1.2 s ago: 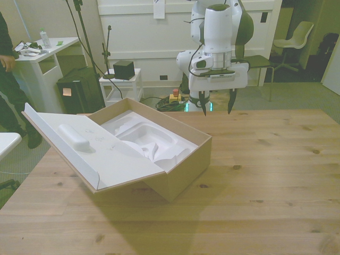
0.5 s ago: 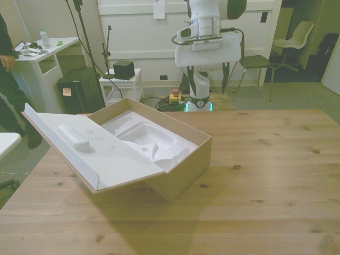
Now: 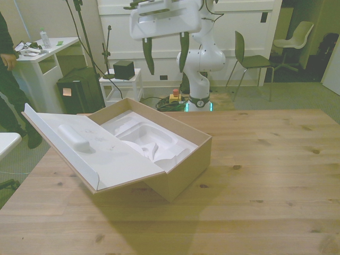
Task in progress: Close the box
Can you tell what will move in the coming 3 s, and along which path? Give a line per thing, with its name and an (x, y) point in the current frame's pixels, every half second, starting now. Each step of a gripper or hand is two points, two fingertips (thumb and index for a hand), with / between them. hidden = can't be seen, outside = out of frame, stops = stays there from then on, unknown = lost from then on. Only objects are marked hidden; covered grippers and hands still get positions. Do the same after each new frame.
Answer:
cardboard box lid with white lining: (90, 150) (90, 150) (90, 150) (90, 150) (90, 150) (90, 150) (121, 137)
robot gripper: (153, 75)/(181, 72) (99, 74)/(122, 73) (44, 73)/(60, 74) (12, 93)/(24, 94) (4, 113)/(13, 117) (10, 133)/(19, 141) (59, 140)/(79, 138)
human hand: (5, 66)/(8, 71) (4, 64)/(8, 69) (3, 62)/(6, 67) outside outside outside (0, 63)/(2, 65)

